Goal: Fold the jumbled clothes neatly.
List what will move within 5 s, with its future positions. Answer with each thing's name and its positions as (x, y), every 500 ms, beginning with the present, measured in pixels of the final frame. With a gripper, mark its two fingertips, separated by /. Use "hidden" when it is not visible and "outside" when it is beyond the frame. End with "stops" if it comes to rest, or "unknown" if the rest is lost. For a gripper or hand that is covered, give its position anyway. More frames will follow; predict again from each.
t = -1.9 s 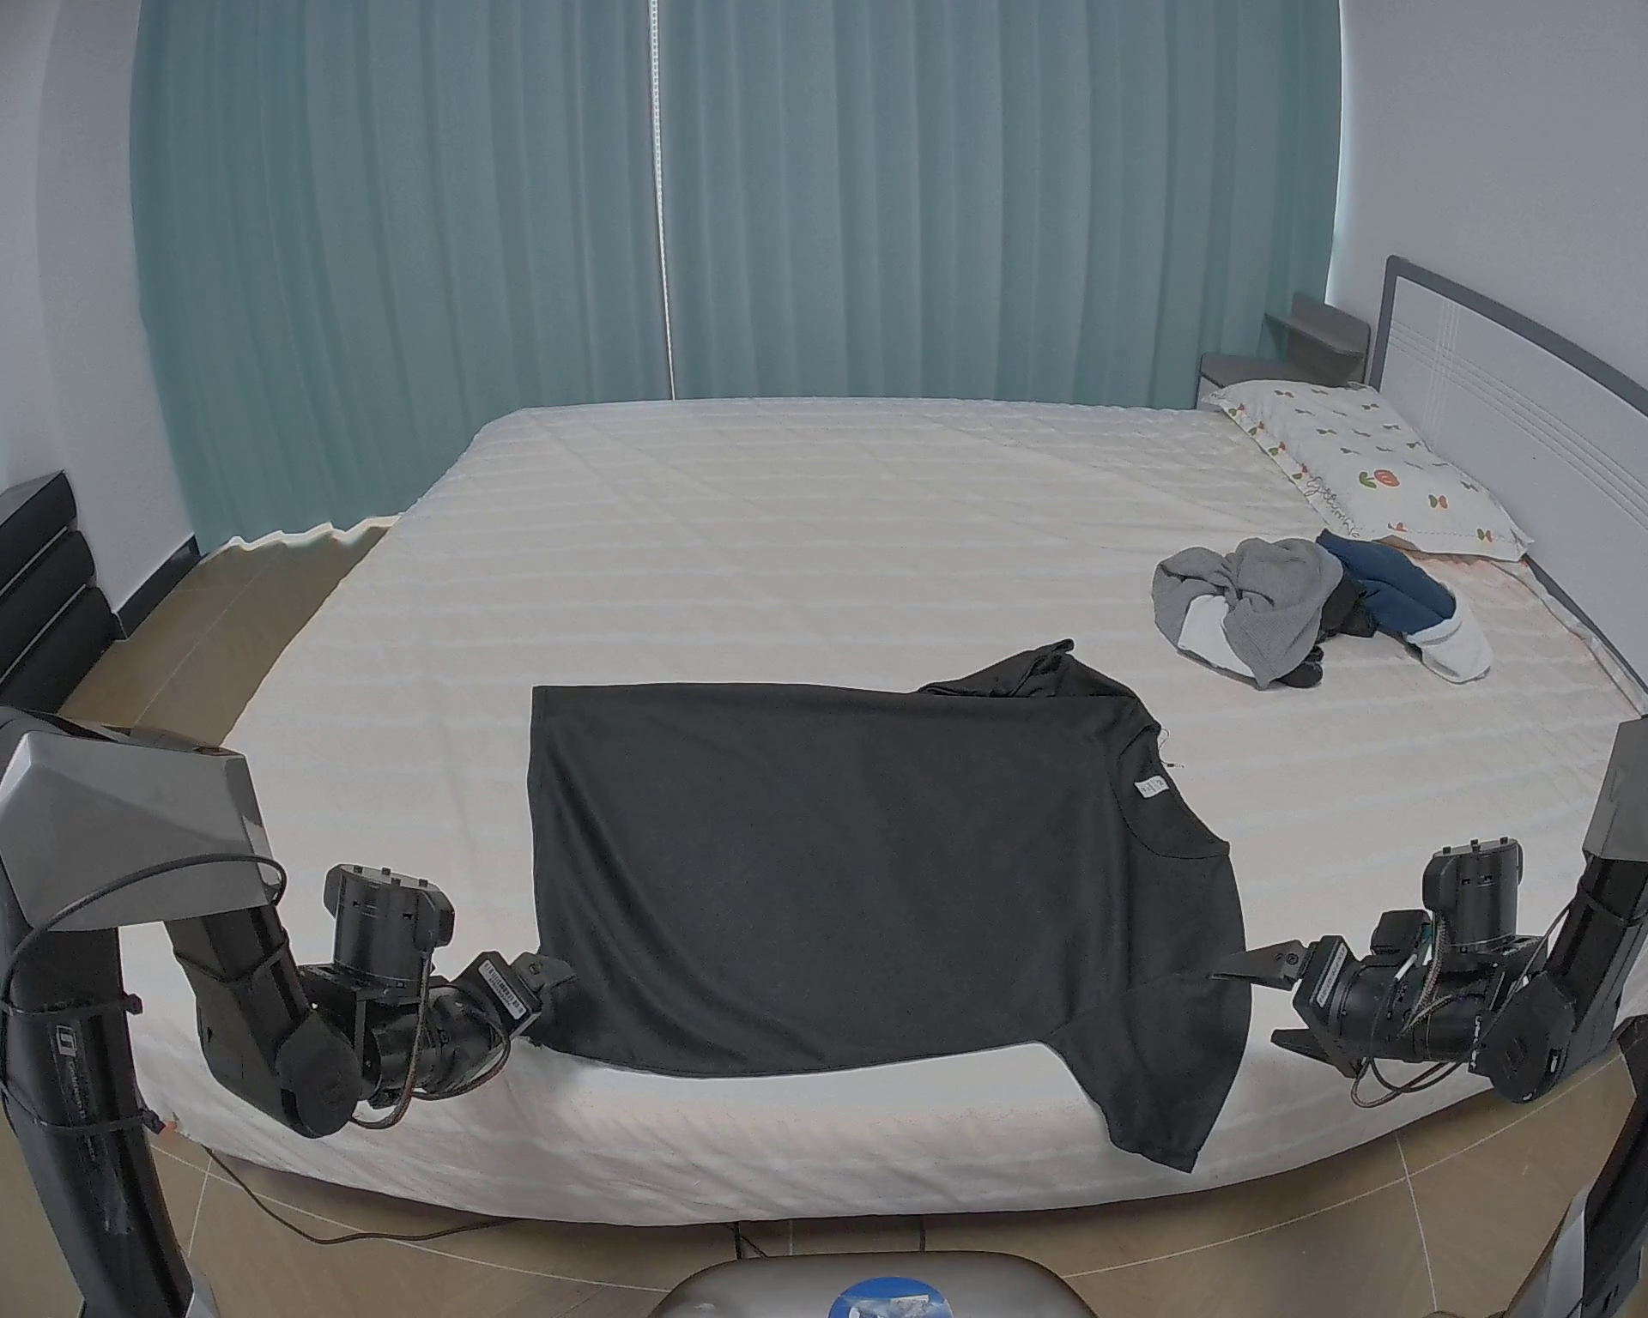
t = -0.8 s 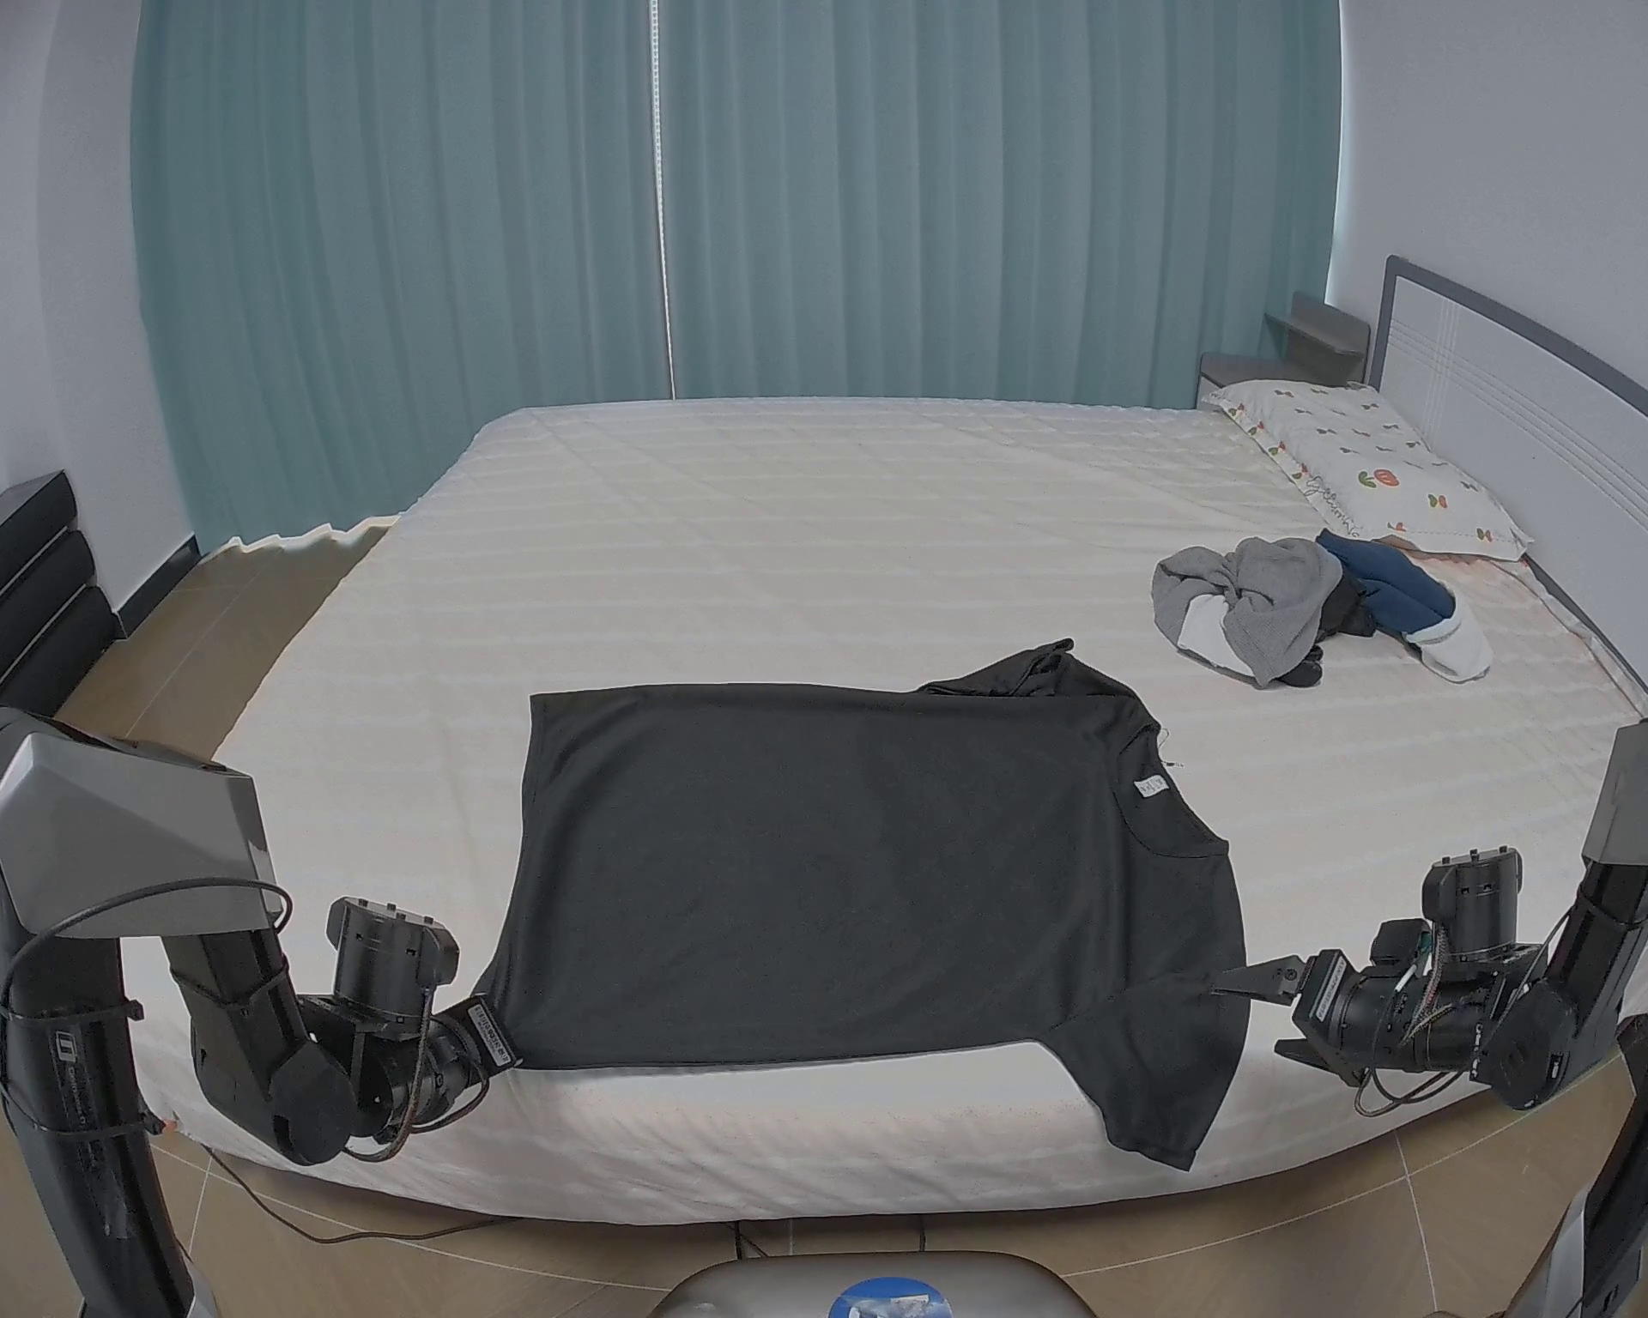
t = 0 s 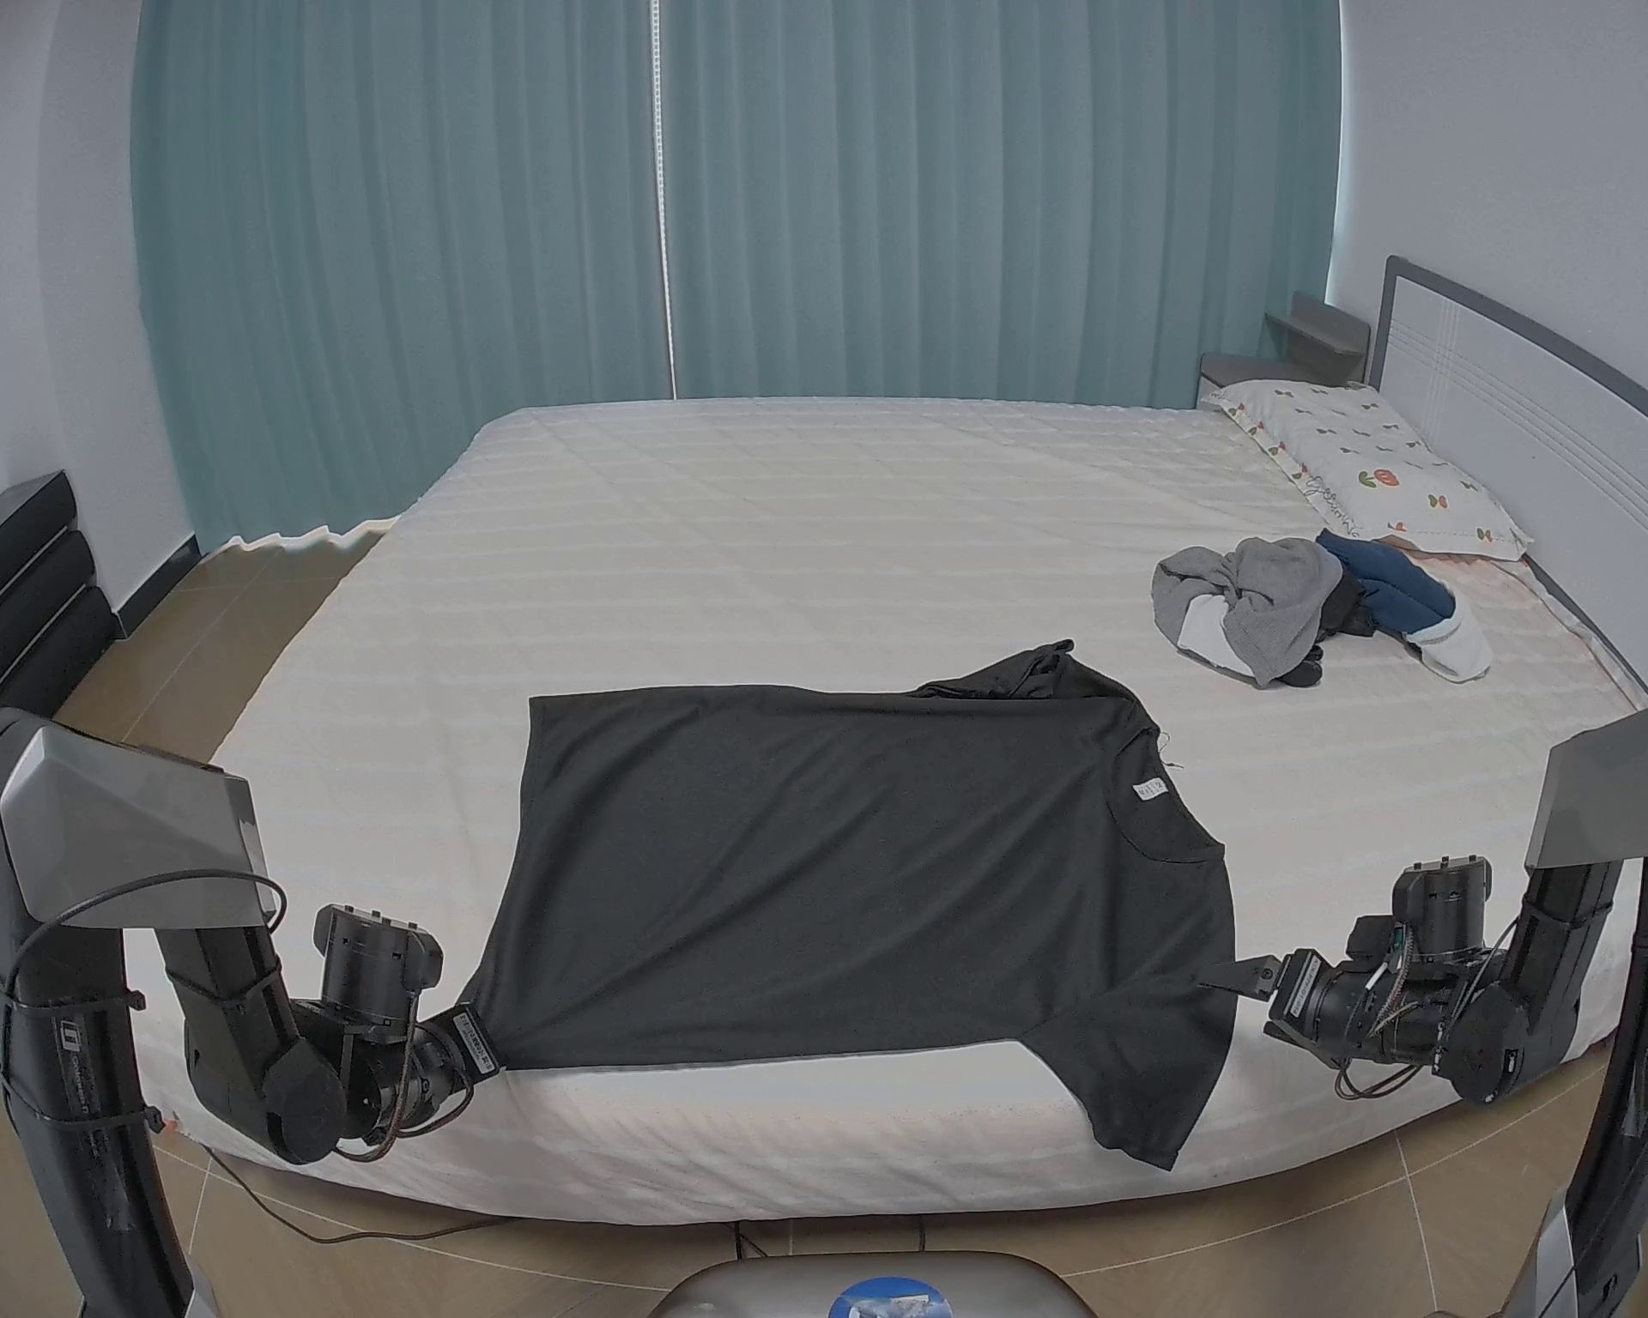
robot's left gripper: (459, 1053)/(464, 1050) (461, 1054)/(467, 1052) (465, 1057)/(470, 1055) (467, 1060)/(472, 1057) (468, 1062)/(473, 1059) (469, 1062)/(474, 1060) (471, 1063)/(476, 1060) (472, 1064)/(477, 1062) (470, 1064)/(476, 1062) (459, 1070)/(465, 1068) (450, 1093)/(456, 1091)
robot's right gripper: (1208, 966)/(1270, 1016) (1177, 934)/(1239, 978) (1205, 921)/(1208, 924) (1199, 876)/(1203, 879) (1182, 848)/(1249, 890) (1193, 912)/(1260, 942) (1162, 938)/(1231, 961) (1163, 944)/(1212, 960) (1234, 988)/(1238, 989) (1258, 1041)/(1262, 1042) (1284, 1077)/(1288, 1078)

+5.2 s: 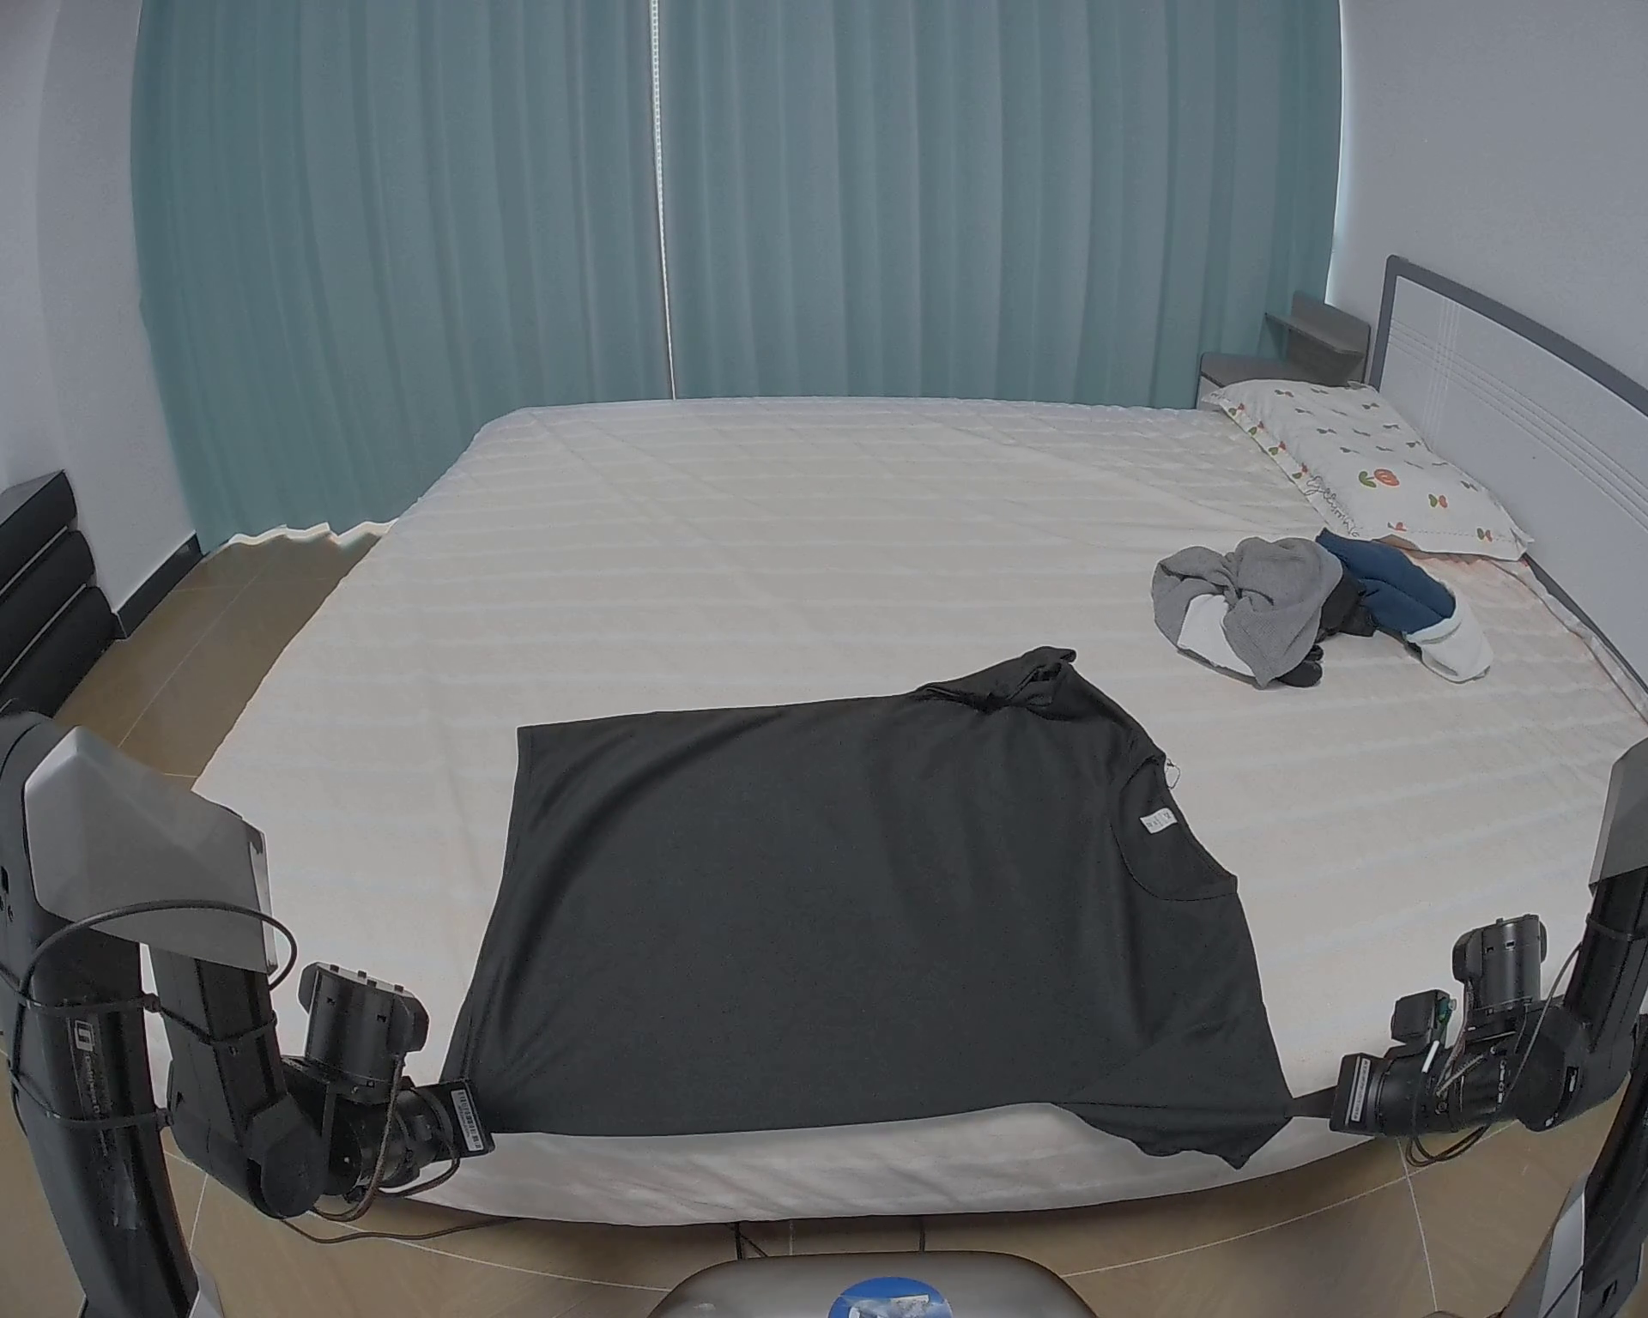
black T-shirt: (875, 919) (881, 945) (881, 958) (877, 933) (874, 908) (871, 895) (863, 888) (865, 883) (873, 896) (878, 914) (881, 926)
robot's left gripper: (449, 1113)/(454, 1112) (445, 1164)/(452, 1164) (440, 1163)/(447, 1163) (430, 1016)/(436, 1016) (420, 950)/(426, 948) (416, 928)/(422, 926) (440, 914)/(446, 913) (442, 890)/(448, 888) (430, 932)/(436, 931) (411, 978)/(418, 978) (400, 1007)/(406, 1008)
robot's right gripper: (1295, 1096)/(1299, 1097) (1312, 1120)/(1317, 1120) (1327, 1131)/(1331, 1131) (1323, 1029)/(1327, 1029) (1315, 968)/(1319, 969) (1309, 945)/(1313, 946) (1299, 880)/(1303, 881) (1321, 889)/(1325, 891) (1316, 950)/(1319, 950) (1325, 1074)/(1329, 1074) (1328, 1130)/(1333, 1129)

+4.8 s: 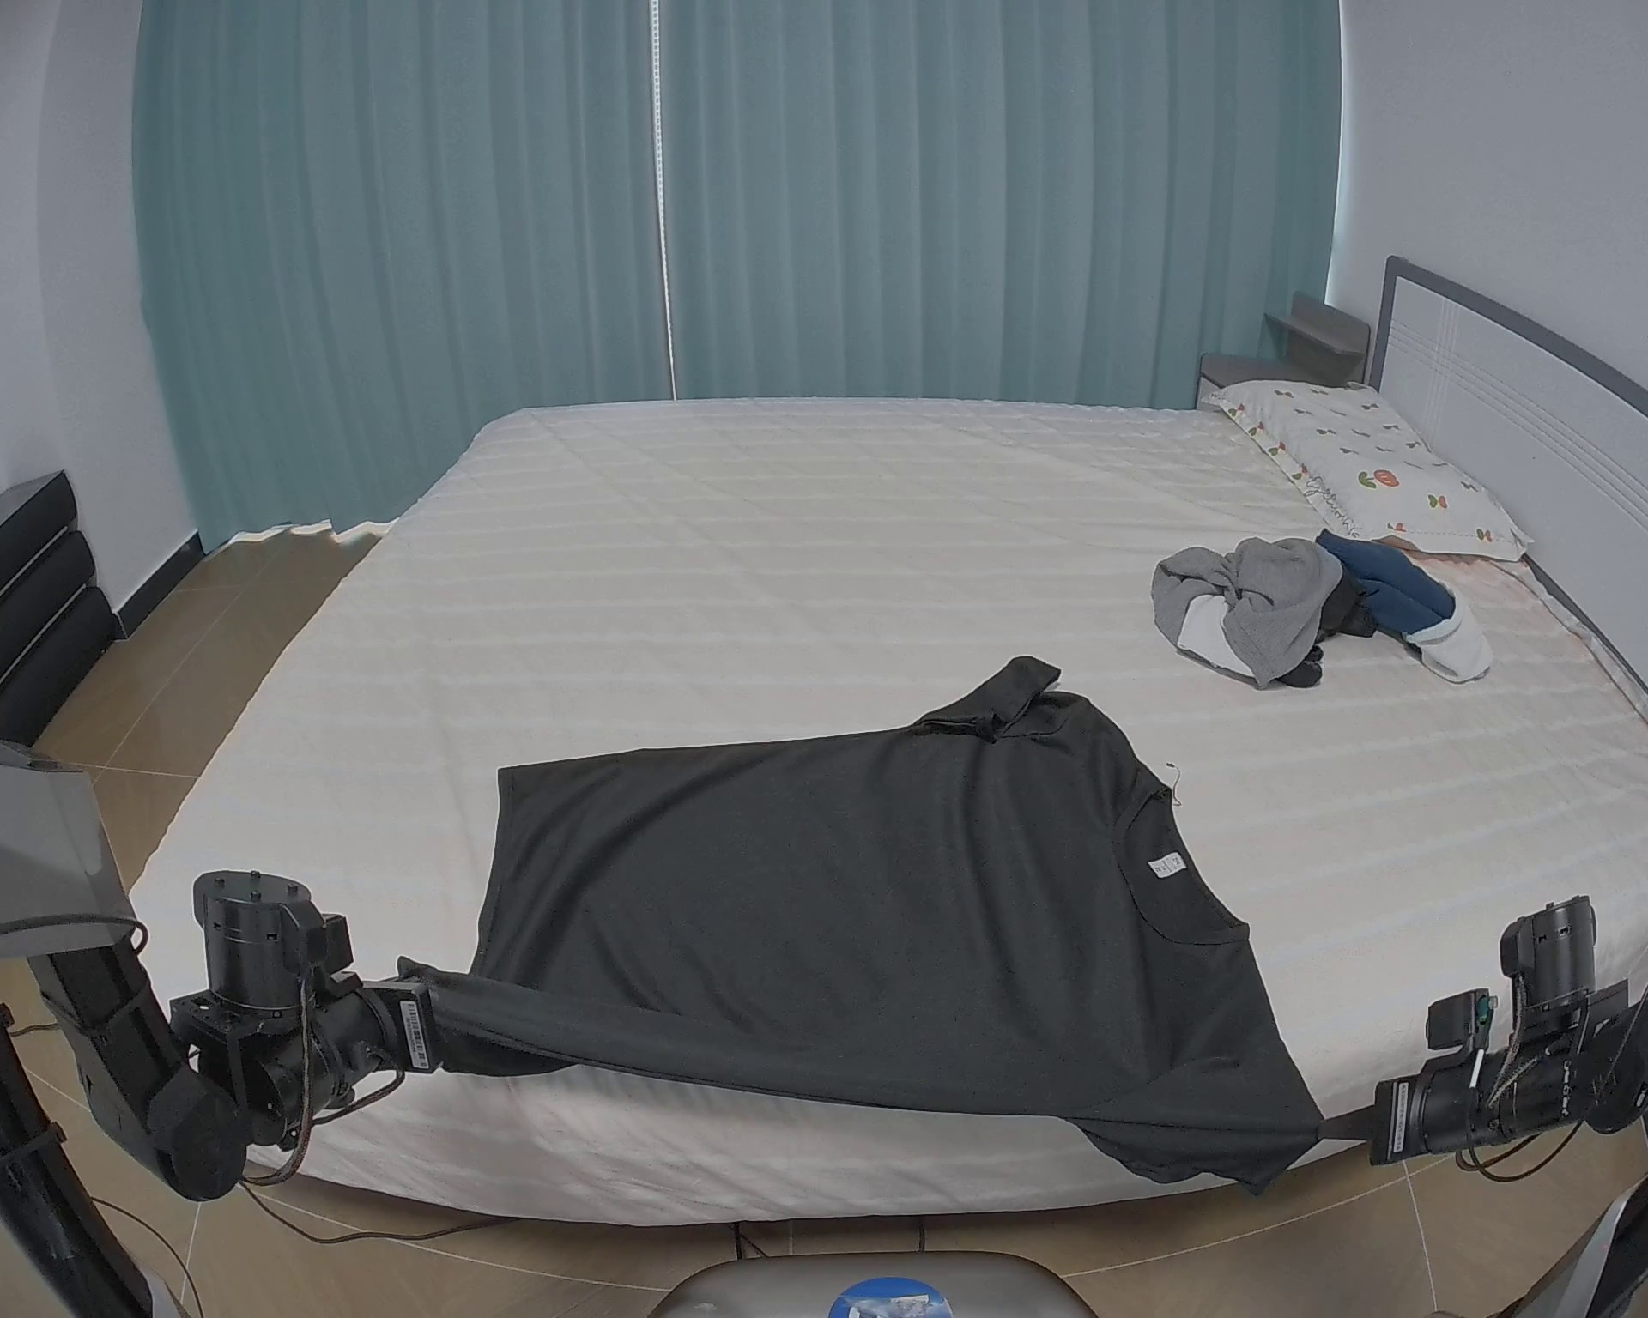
black T-shirt: (881, 924) (881, 929) (870, 898) (863, 893) (857, 888) (857, 886) (857, 886) (856, 887) (855, 896) (855, 911) (855, 911)
robot's left gripper: (403, 985)/(410, 986) (402, 1037)/(409, 1038) (420, 946)/(427, 946) (449, 895)/(455, 895) (466, 890)/(471, 889) (470, 892)/(476, 890) (473, 875)/(480, 874) (443, 894)/(532, 854) (456, 894)/(526, 833) (467, 930)/(531, 867) (472, 909)/(536, 849)
robot's right gripper: (1327, 1115)/(1331, 1115) (1336, 1096)/(1340, 1095) (1328, 949)/(1332, 949) (1267, 900)/(1271, 901) (1231, 865)/(1235, 867) (1249, 836)/(1253, 839) (1230, 847)/(1234, 850) (1190, 819)/(1246, 876) (1192, 819)/(1238, 886) (1180, 825)/(1226, 891) (1178, 826)/(1224, 892)

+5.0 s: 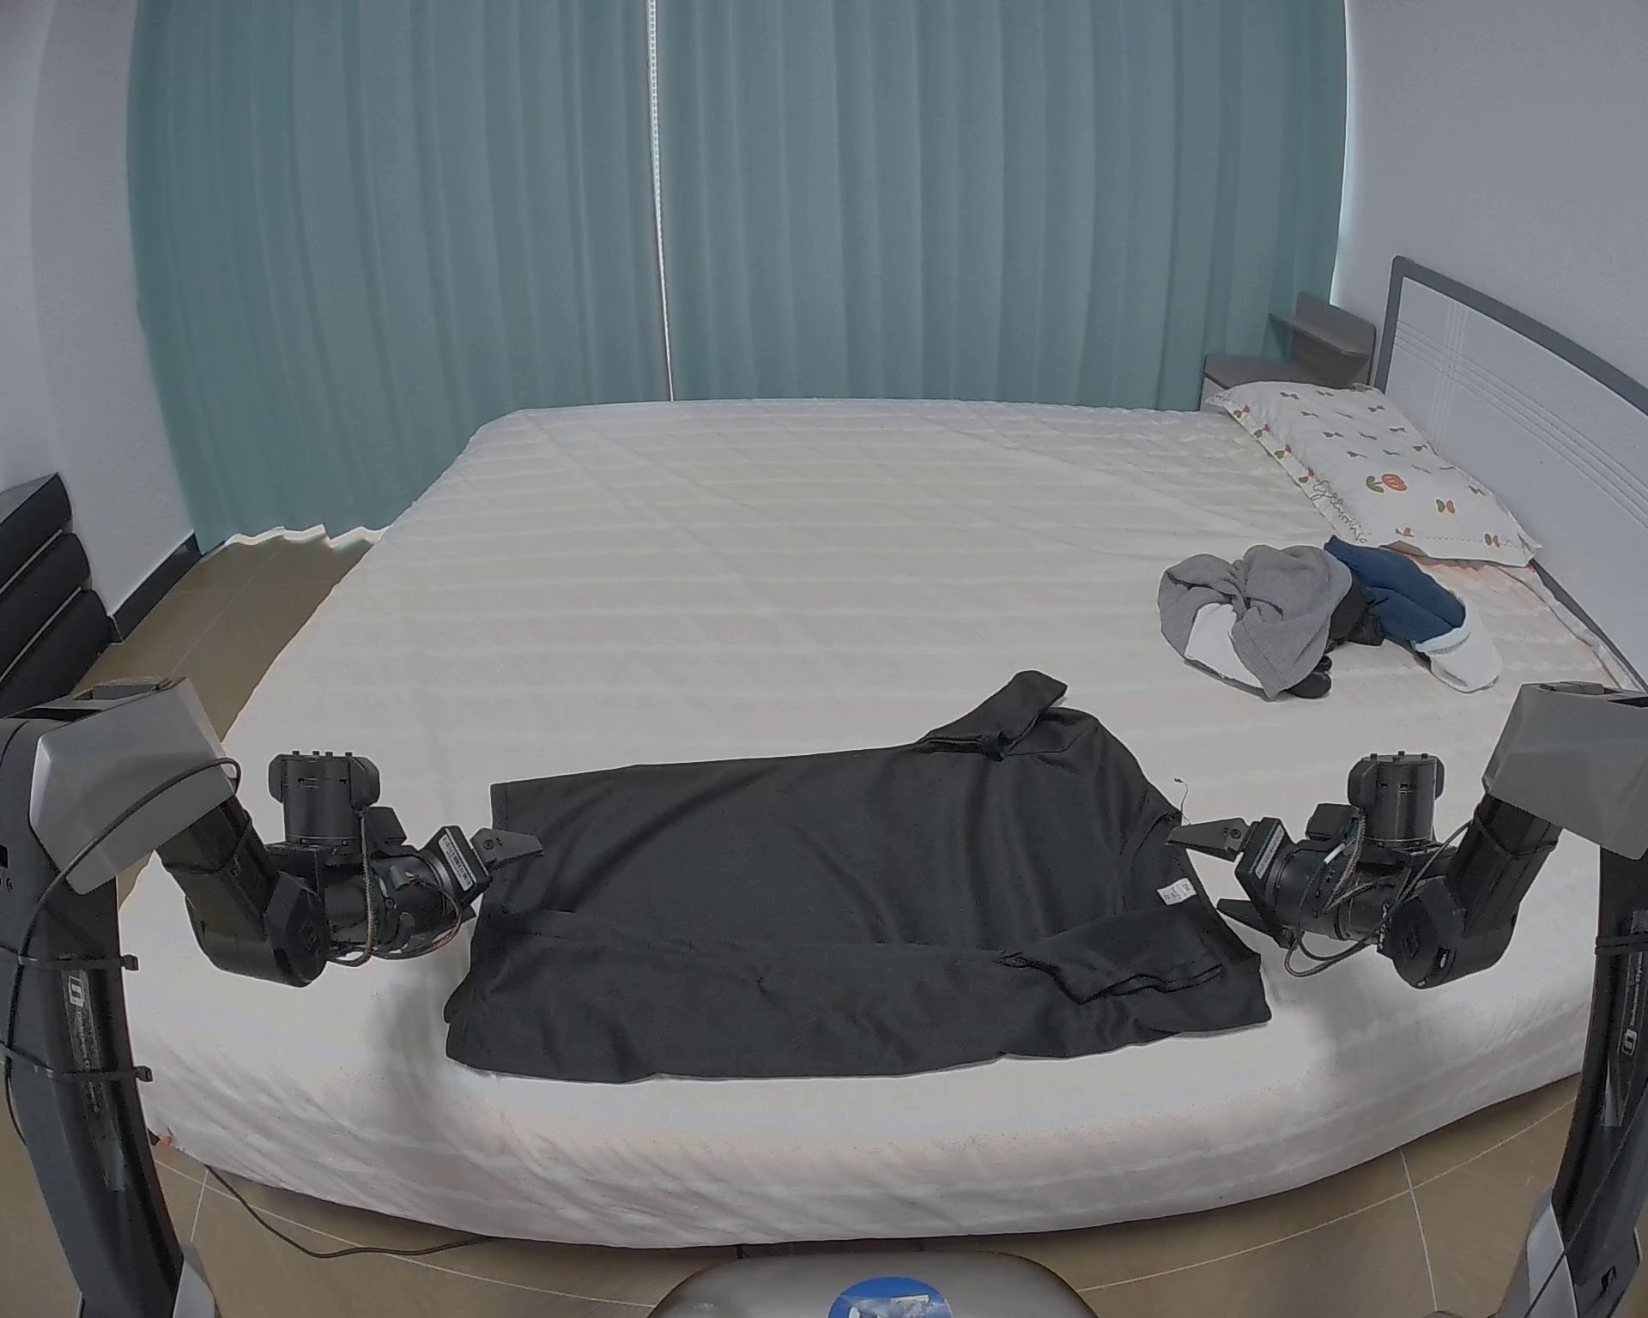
robot's left gripper: (472, 909)/(536, 849) (492, 923)/(555, 871) (496, 899)/(501, 895) (489, 922)/(493, 917) (487, 929)/(492, 924) (487, 932)/(491, 928) (473, 912)/(478, 908) (446, 866)/(450, 862) (430, 877)/(436, 873) (424, 927)/(430, 925) (425, 920)/(431, 919)
robot's right gripper: (1178, 826)/(1224, 892) (1177, 833)/(1224, 898) (1179, 834)/(1227, 897) (1154, 833)/(1207, 894) (1128, 846)/(1182, 902) (1170, 881)/(1173, 884) (1204, 835)/(1206, 838) (1245, 821)/(1248, 824) (1265, 841)/(1268, 844) (1317, 895)/(1320, 897) (1315, 908)/(1318, 910)

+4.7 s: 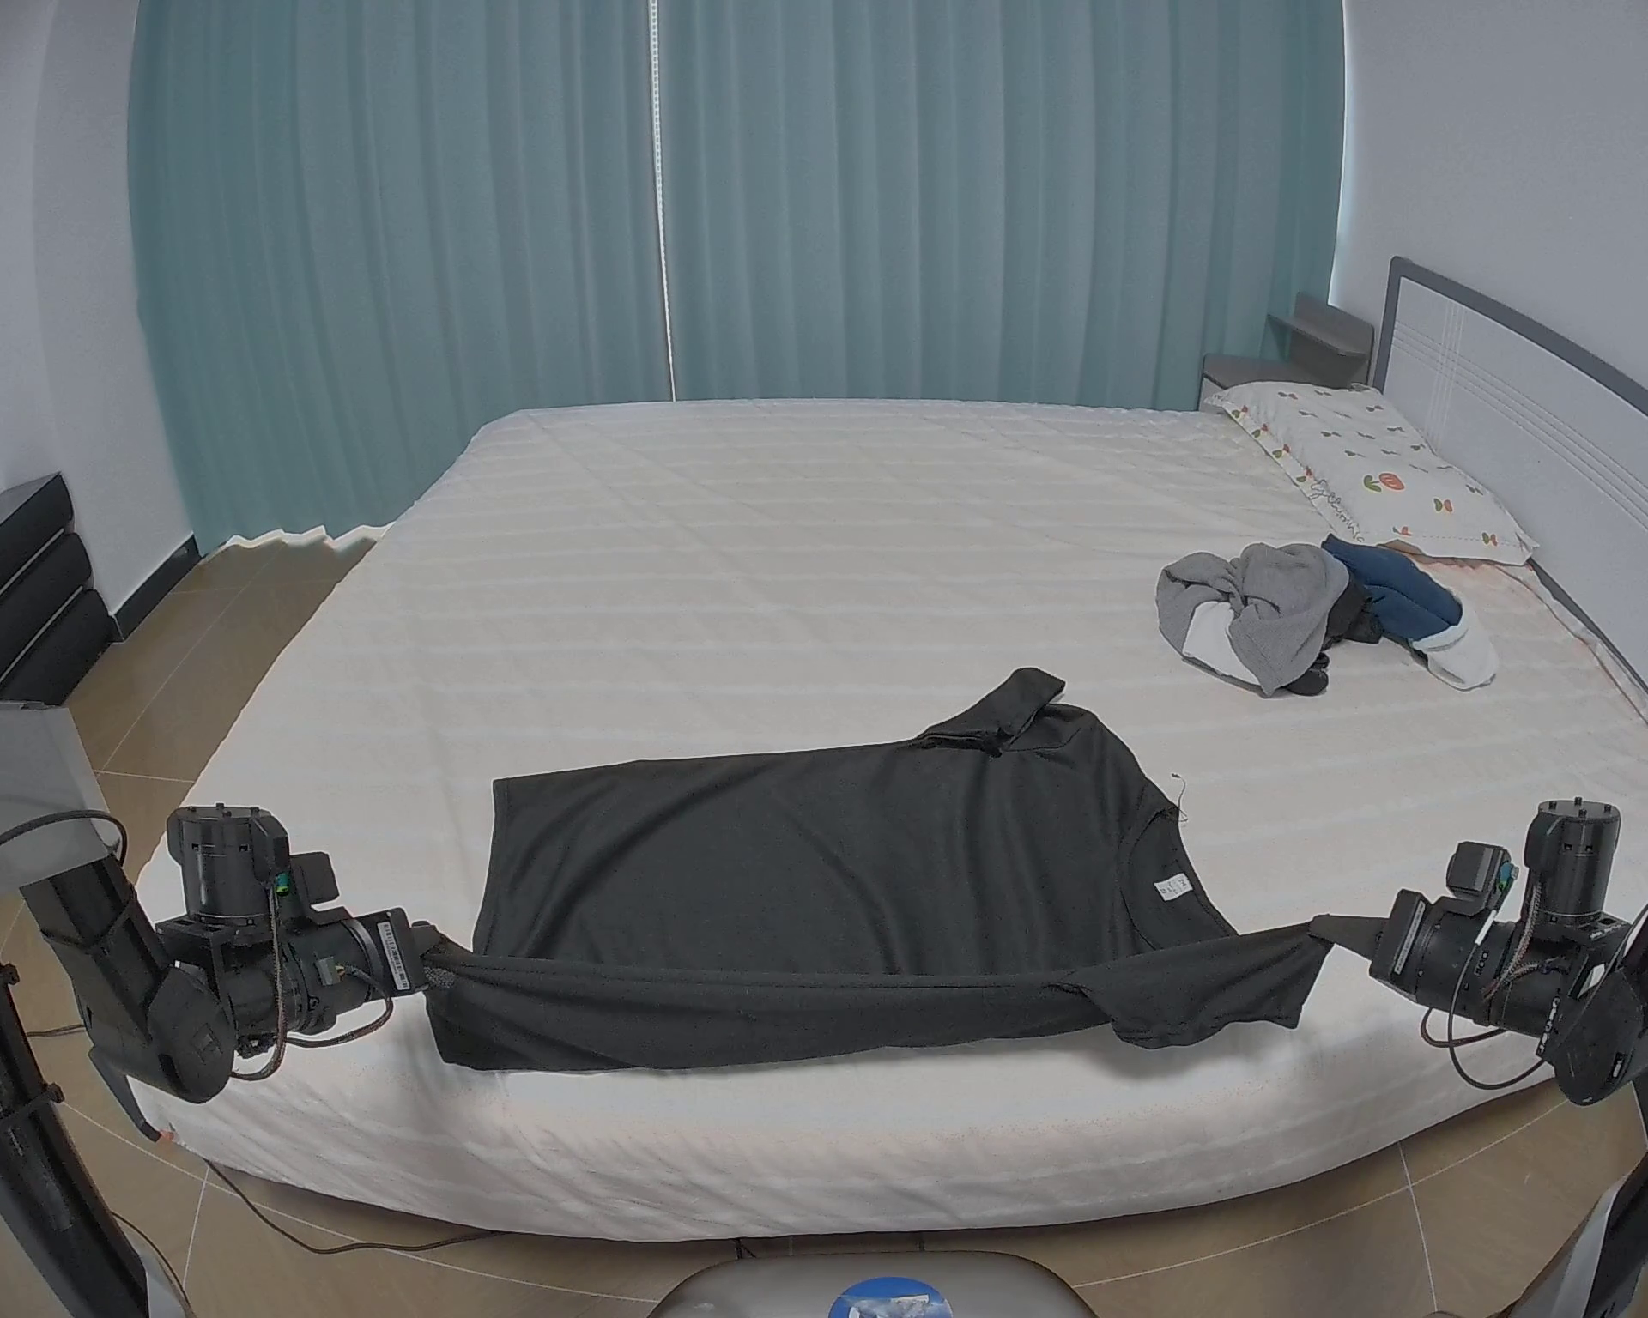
robot's left gripper: (425, 935)/(432, 934) (429, 907)/(435, 906) (454, 898)/(460, 895) (470, 892)/(475, 889) (478, 900)/(483, 896) (445, 929)/(517, 875) (442, 941)/(495, 866) stops
robot's right gripper: (1323, 911)/(1325, 913) (1298, 898)/(1301, 900) (1251, 877)/(1254, 879) (1219, 877)/(1222, 879) (1191, 869)/(1195, 871) (1166, 831)/(1224, 876) (1167, 867)/(1218, 941) (1115, 874)/(1172, 952) (1116, 885)/(1175, 964) (1112, 900)/(1174, 977) (1109, 914)/(1175, 988)

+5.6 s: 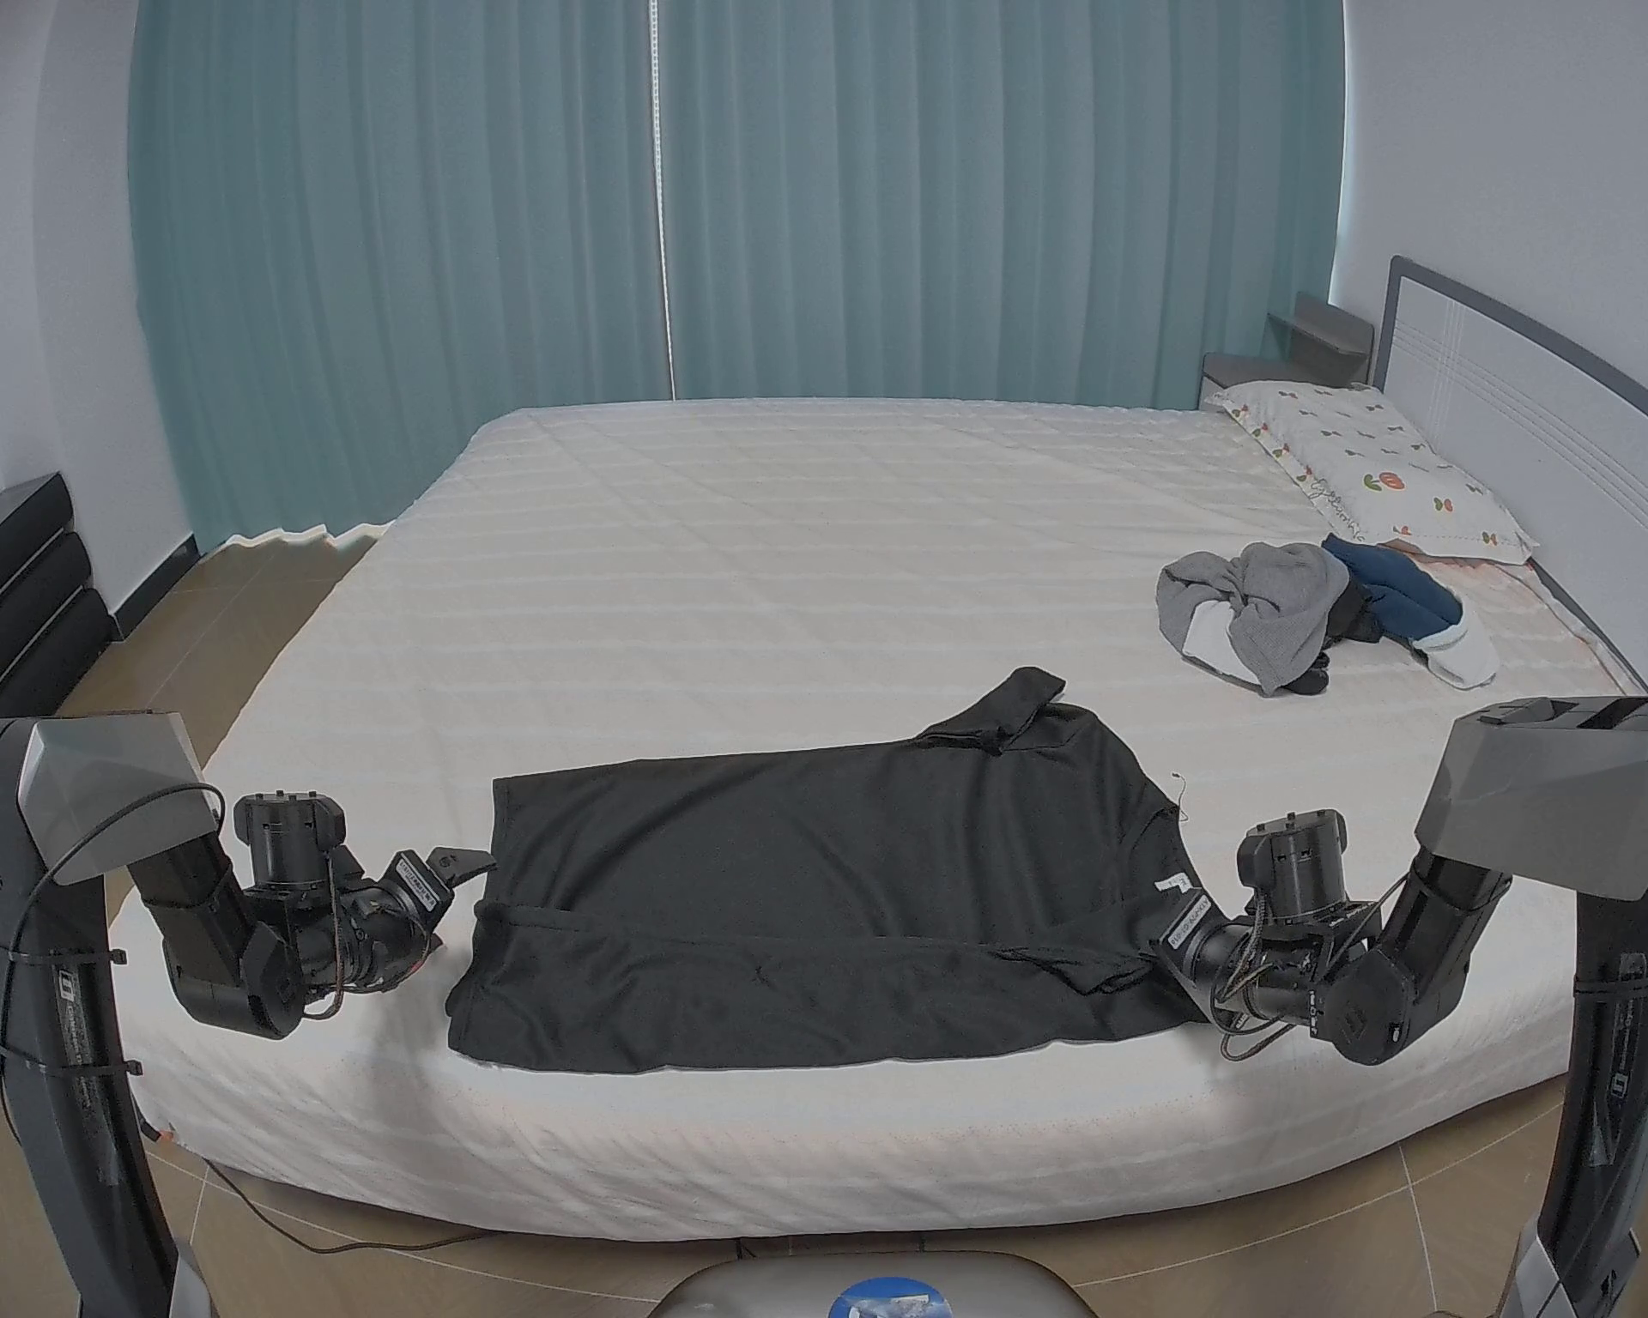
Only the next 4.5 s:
black T-shirt: (855, 903) (857, 903) (857, 903) (857, 903) (857, 903) (857, 903) (853, 903) (834, 906) (832, 924) (832, 953)
robot's left gripper: (437, 938)/(489, 863) (437, 938)/(489, 863) (438, 937)/(489, 863) (438, 937)/(489, 862) (438, 937)/(489, 862) (438, 936)/(489, 860) (437, 933)/(488, 856) (435, 928)/(486, 852) (423, 896)/(468, 813) (422, 868)/(467, 785)
robot's right gripper: (1149, 939)/(1153, 943) (1156, 954)/(1159, 959) (1120, 967)/(1189, 1020) (1152, 902)/(1225, 973) (1144, 897)/(1210, 969) (1182, 882)/(1241, 957) (1217, 847)/(1268, 928) (1213, 852)/(1264, 932) (1207, 858)/(1259, 938) (1183, 879)/(1235, 956)

